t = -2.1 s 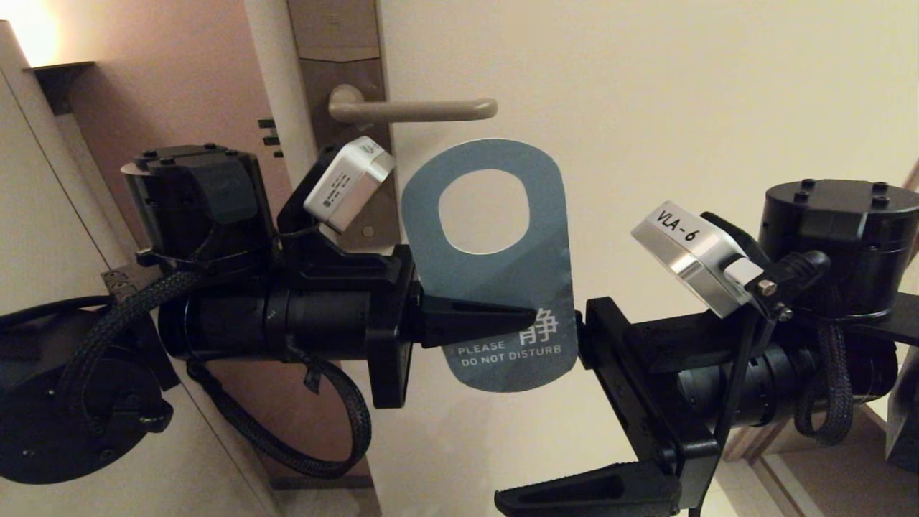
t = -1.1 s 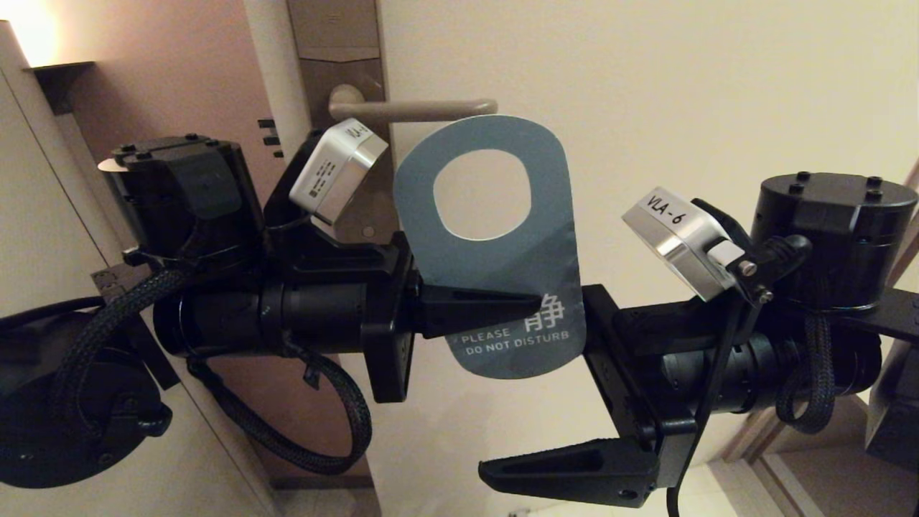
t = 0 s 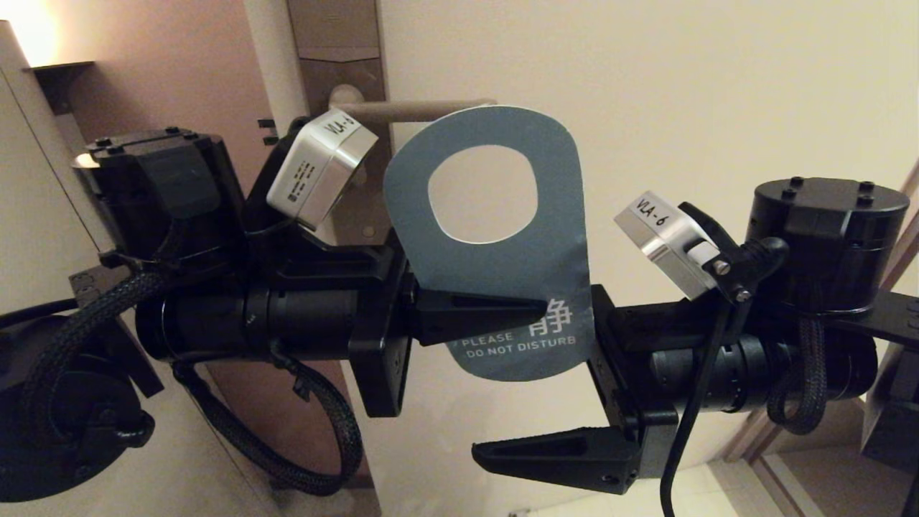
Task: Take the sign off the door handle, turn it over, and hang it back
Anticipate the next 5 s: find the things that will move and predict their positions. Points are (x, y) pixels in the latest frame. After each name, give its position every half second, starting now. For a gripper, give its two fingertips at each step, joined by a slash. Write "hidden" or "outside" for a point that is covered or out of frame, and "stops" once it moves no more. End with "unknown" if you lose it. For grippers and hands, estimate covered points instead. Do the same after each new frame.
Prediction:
blue and cream door hanger sign: (491, 250) (482, 259) (484, 265) (487, 269) (490, 274) (493, 273) (505, 277) (524, 279) (553, 276) (580, 260) (590, 256)
robot's left gripper: (541, 308)/(542, 312) (533, 321)/(535, 324) (541, 330)/(542, 334) (542, 334)/(543, 337) (543, 336)/(544, 339) (533, 304)/(555, 380) (519, 301)/(549, 411) (493, 294)/(523, 405) (471, 310)/(496, 438) (454, 344)/(461, 385) (401, 336)/(402, 338)
robot's right gripper: (466, 453)/(471, 320) (468, 450)/(473, 319) (469, 445)/(474, 322) (473, 376)/(474, 371) (474, 377)/(474, 374) (474, 379)/(474, 375) (487, 384)/(487, 381) (504, 380)/(504, 377) (531, 369)/(531, 366) (552, 351)/(552, 348) (561, 341)/(561, 338)

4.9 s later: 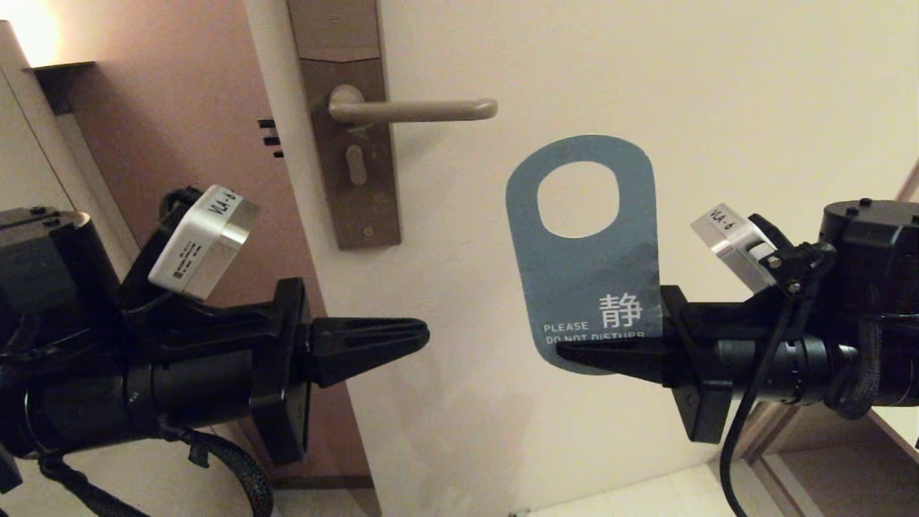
blue and cream door hanger sign: (586, 260) (602, 246) (613, 235) (622, 230) (621, 226) (621, 223) (631, 219) (653, 199) (657, 177) (648, 167) (633, 163)
robot's left gripper: (422, 335)/(423, 337) (315, 366)/(316, 368) (181, 408)/(183, 409) (85, 473)/(88, 473) outside outside stops
robot's right gripper: (558, 344)/(558, 342) (573, 325)/(573, 323) (584, 310)/(584, 308) (591, 303)/(592, 302) (594, 294)/(594, 293) (592, 294)/(592, 293) (599, 291)/(600, 289) (613, 279)/(613, 277) (607, 256)/(608, 255) (601, 246)/(602, 245) (586, 243)/(587, 241)

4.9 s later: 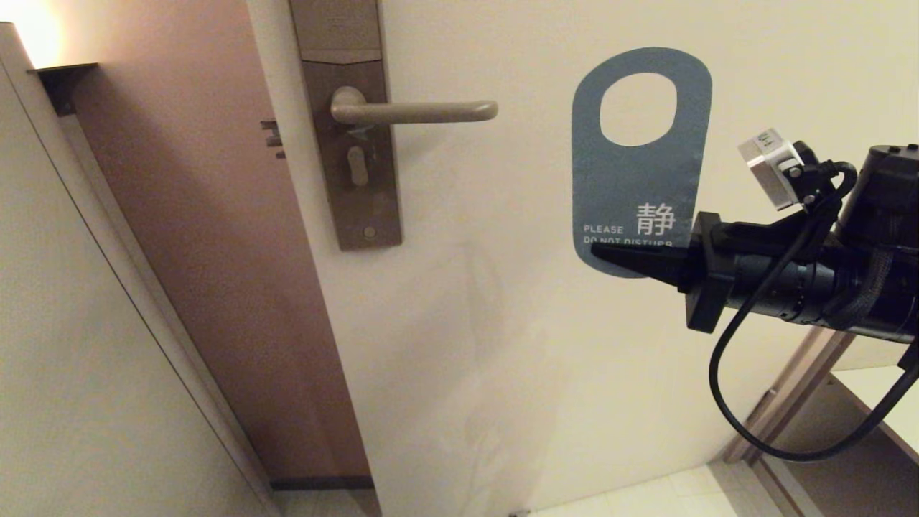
blue and cream door hanger sign: (639, 167) (617, 155) (596, 145) (581, 140) (565, 133) (559, 133) (563, 130) (560, 125) (549, 137) (538, 147) (528, 156)
robot's right gripper: (594, 244)/(594, 242) (565, 234)/(566, 233) (557, 220)/(558, 219) (548, 215)/(549, 214) (528, 210)/(529, 209) (523, 203)/(524, 202) (534, 196)/(535, 196) (530, 193)/(531, 192) (522, 205)/(524, 204) (511, 211)/(513, 210) (506, 219)/(508, 219)

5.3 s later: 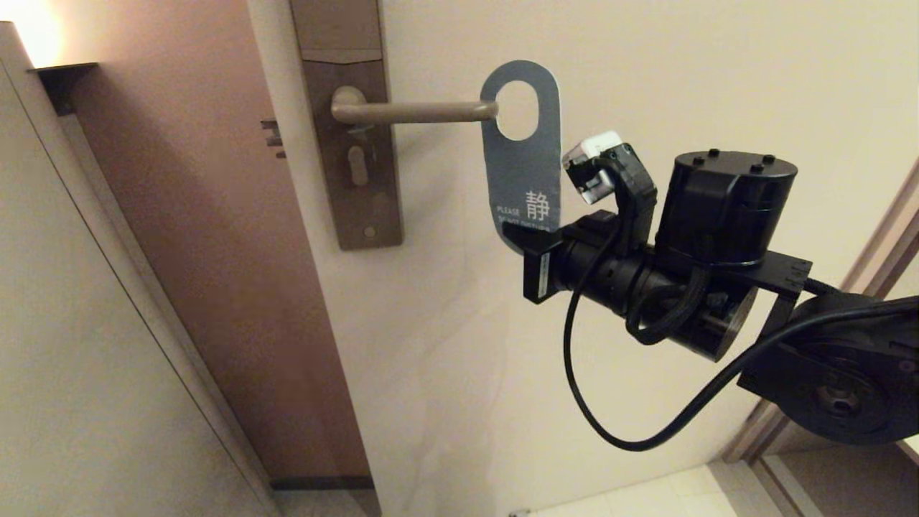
blue and cream door hanger sign: (523, 161) (508, 153) (501, 152) (494, 152) (483, 150) (471, 148) (451, 144) (429, 147) (418, 154) (410, 162) (429, 179)
robot's right gripper: (503, 222)/(505, 221) (491, 214)/(493, 213) (486, 216)/(488, 215) (480, 216)/(482, 215) (471, 220)/(473, 220) (458, 223)/(460, 222) (441, 221)/(444, 220) (422, 217)/(425, 217) (407, 219)/(410, 219) (398, 229)/(401, 229) (418, 238)/(421, 238)

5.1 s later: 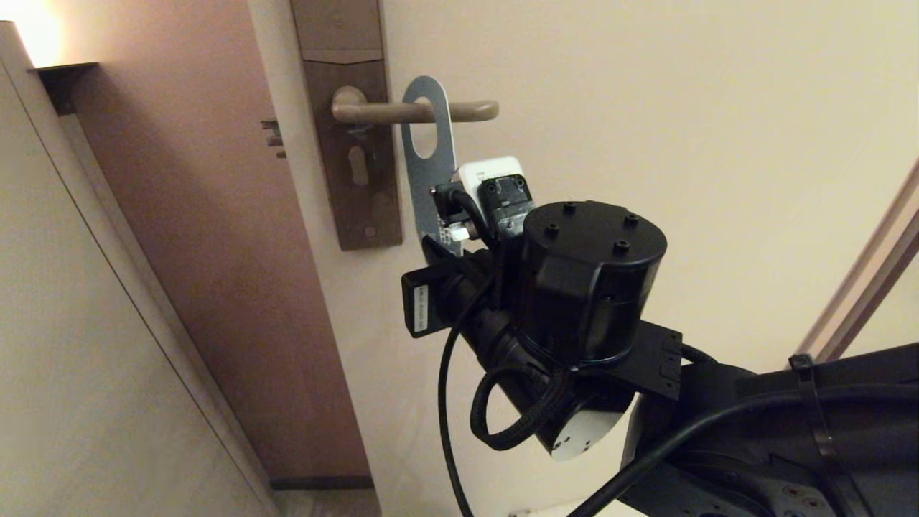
blue and cream door hanger sign: (432, 181) (448, 178) (419, 172) (389, 167) (387, 181) (387, 187) stops
robot's right gripper: (422, 238)/(424, 237) (435, 239)/(438, 239) (406, 228)/(409, 227) (370, 235)/(374, 235) (366, 243)/(370, 243) (340, 252)/(394, 246) (330, 259)/(423, 246) (360, 259)/(471, 243) (391, 259)/(502, 243) (448, 240)/(454, 239) (407, 218)/(410, 218)

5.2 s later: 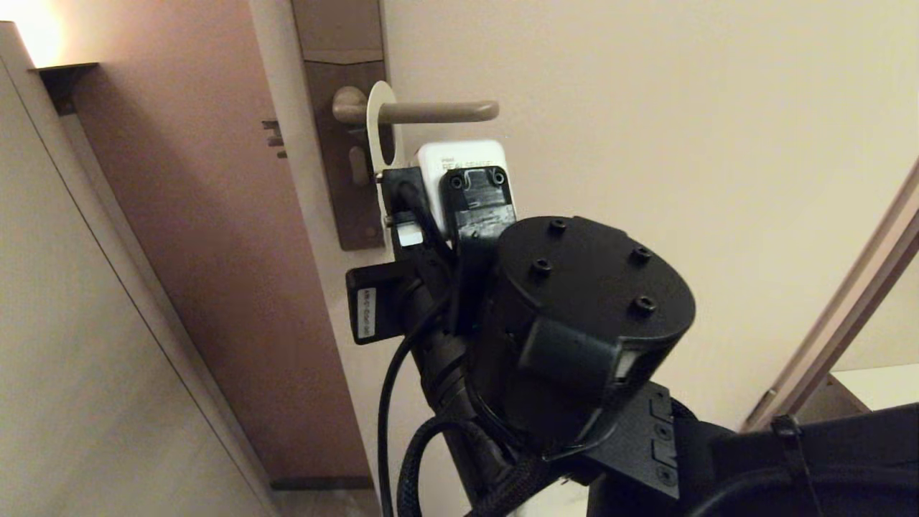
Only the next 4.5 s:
blue and cream door hanger sign: (392, 187) (387, 187) (368, 186) (351, 184) (354, 180) stops
robot's right gripper: (392, 220)/(394, 220) (376, 234)/(378, 233) (353, 198)/(355, 197) (337, 200)/(340, 200) (313, 203)/(316, 202) (297, 211)/(299, 210) (313, 211)/(315, 210) (328, 173)/(330, 172) (334, 179)/(336, 179) (356, 203)/(358, 203)

